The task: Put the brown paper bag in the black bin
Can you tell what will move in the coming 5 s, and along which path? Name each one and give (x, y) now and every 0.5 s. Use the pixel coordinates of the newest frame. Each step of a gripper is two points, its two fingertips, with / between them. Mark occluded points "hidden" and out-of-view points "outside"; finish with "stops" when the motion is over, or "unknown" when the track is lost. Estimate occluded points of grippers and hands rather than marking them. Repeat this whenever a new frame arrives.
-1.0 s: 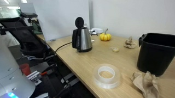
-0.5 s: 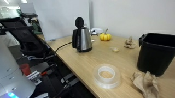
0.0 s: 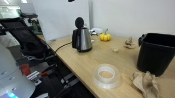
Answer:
crumpled brown paper bag: (146, 84) (146, 84) (146, 84) (146, 84) (146, 84) (146, 84) (146, 84) (146, 84) (146, 84) (147, 85) (153, 87)
gripper: (73, 1)/(71, 2) (73, 1)/(71, 2) (82, 8)/(83, 7) (103, 32)/(107, 26) (103, 29)/(107, 23) (110, 32)/(118, 25) (114, 52)/(130, 45) (124, 64)/(144, 59) (126, 73)/(147, 70) (127, 80)/(147, 77) (138, 83)/(153, 81)

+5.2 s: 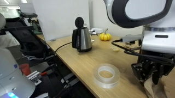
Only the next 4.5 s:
crumpled brown paper bag: (155, 88) (163, 65) (170, 25) (158, 4) (155, 13) (160, 26) (155, 40) (154, 50) stops
gripper: (142, 84)/(153, 82) (161, 80)/(161, 80) (174, 28)/(174, 28) (147, 3)/(147, 3) (146, 15)/(146, 15) (151, 28)/(151, 27) (152, 29)/(160, 22) (152, 22)/(169, 6) (152, 18)/(168, 2) (152, 18)/(168, 2)

